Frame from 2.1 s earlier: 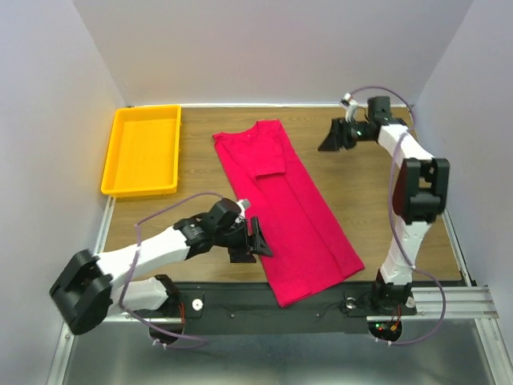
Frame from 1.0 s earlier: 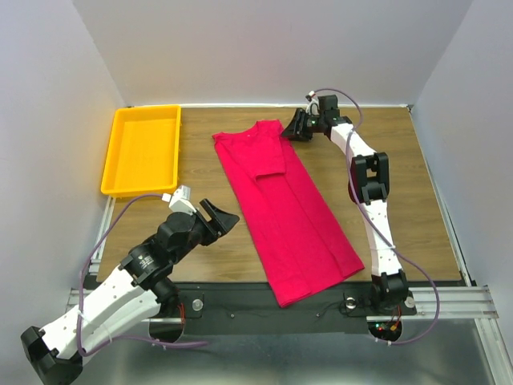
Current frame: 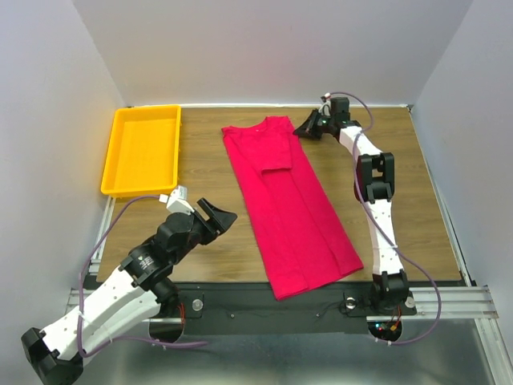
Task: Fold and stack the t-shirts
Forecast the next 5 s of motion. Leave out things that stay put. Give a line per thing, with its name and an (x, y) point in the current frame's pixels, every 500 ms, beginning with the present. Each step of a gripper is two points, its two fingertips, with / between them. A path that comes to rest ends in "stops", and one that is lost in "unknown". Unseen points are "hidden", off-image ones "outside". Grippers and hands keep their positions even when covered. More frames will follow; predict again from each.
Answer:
red t-shirt: (289, 208) (300, 197) stops
robot's left gripper: (221, 224)/(235, 215) (221, 217)/(236, 208) (228, 157)/(239, 151) (262, 121)/(265, 119) (259, 120)/(262, 117) (257, 114)/(259, 109) (257, 108)/(260, 103) (259, 115)/(262, 108) (258, 114)/(261, 106) (247, 106)/(256, 102) (230, 175)/(245, 181)
robot's right gripper: (295, 133)/(295, 133) (324, 128)/(324, 128) (335, 130)/(343, 134) (329, 185)/(329, 185) (328, 190)/(328, 190) (329, 190)/(329, 190) (329, 192)/(329, 192) (330, 192)/(330, 192) (331, 193)/(331, 193) (338, 188)/(341, 186) (334, 236)/(336, 229)

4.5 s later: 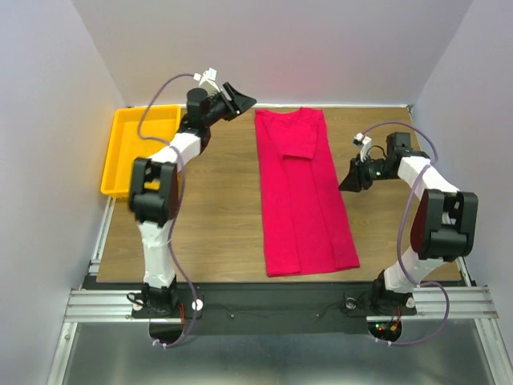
robot's left gripper: (247, 106)/(256, 102) (230, 175)/(245, 181) (225, 192)/(240, 197) (225, 193)/(240, 197) (227, 193)/(241, 198) (228, 194)/(242, 199) stops
robot's right gripper: (338, 189)/(341, 186) (334, 236)/(336, 229) (332, 242)/(336, 232) (332, 251)/(336, 242) (334, 253)/(336, 248) (334, 251)/(334, 251) (330, 250)/(331, 247) (334, 255)/(338, 247) (334, 256)/(337, 249) (335, 253)/(335, 253) (330, 248)/(330, 248)

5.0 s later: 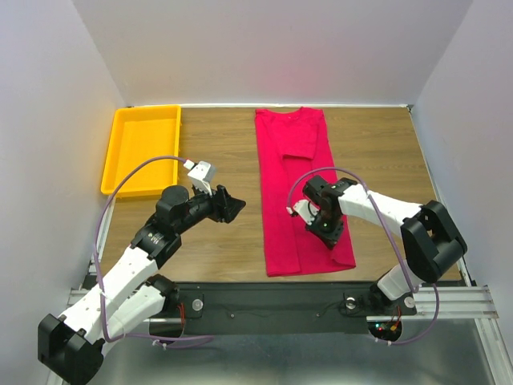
robot's left gripper: (231, 196)/(245, 202) (231, 196)/(245, 202) (231, 196)/(245, 202) (247, 210)/(259, 217) (277, 234)/(285, 252) (282, 256)/(280, 276) (283, 264)/(279, 279) (284, 265)/(280, 278) (283, 265)/(282, 272) (281, 267)/(281, 267) (283, 266)/(283, 266)
robot's right gripper: (330, 248)/(330, 248) (329, 260)/(331, 255) (324, 249)/(325, 245) (340, 252)/(340, 248) (348, 241)/(349, 224) (345, 248)/(343, 230) (343, 255)/(342, 238) (344, 256)/(343, 239) (344, 256)/(343, 239) (347, 262)/(342, 246) (354, 268)/(344, 249)

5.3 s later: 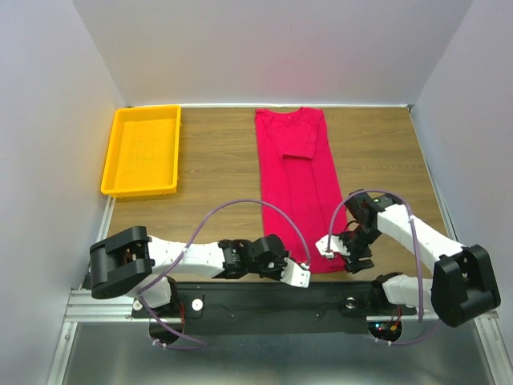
robot's right gripper: (352, 273)/(341, 256) (349, 273)/(342, 255) (352, 257)/(351, 236) (360, 256)/(350, 234) (358, 274)/(345, 252) (352, 276)/(338, 259) (354, 266)/(344, 249) (349, 273)/(335, 256) (345, 272)/(333, 257) (344, 273)/(335, 259) (346, 270)/(337, 254)

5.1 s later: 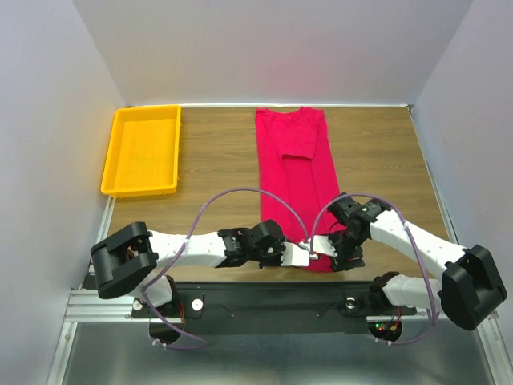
robot's left gripper: (283, 253)/(282, 259) (283, 237)/(282, 260) (257, 179)/(270, 194) (247, 146)/(258, 143) (251, 136)/(260, 131) (252, 137)/(258, 132) (258, 135)/(262, 133) (262, 134)/(262, 134) (261, 129)/(261, 129) (254, 127)/(257, 124) (237, 111)/(248, 113)
robot's right gripper: (346, 270)/(338, 252) (346, 265)/(341, 247) (341, 210)/(350, 198) (335, 145)/(346, 148) (328, 127)/(337, 134) (320, 130)/(325, 133) (320, 130)/(323, 133) (320, 131)/(321, 131) (320, 126)/(320, 127) (318, 117)/(326, 124) (346, 141)/(364, 132)

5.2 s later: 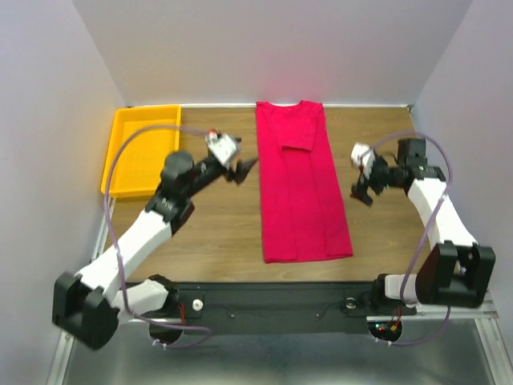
robot's left gripper: (242, 139)/(257, 156) (277, 233)/(274, 253) (280, 252)/(275, 266) (284, 252)/(280, 262) (282, 250)/(278, 262) (274, 215)/(276, 231) (262, 213)/(268, 229) (262, 216)/(268, 233) (275, 242)/(274, 259) (284, 252)/(279, 266) (282, 254)/(277, 267)
robot's right gripper: (350, 195)/(359, 171) (358, 254)/(350, 229) (355, 262)/(347, 238) (354, 260)/(345, 236) (350, 264)/(340, 243) (348, 265)/(339, 248) (348, 263)/(341, 252) (341, 253)/(341, 252) stops

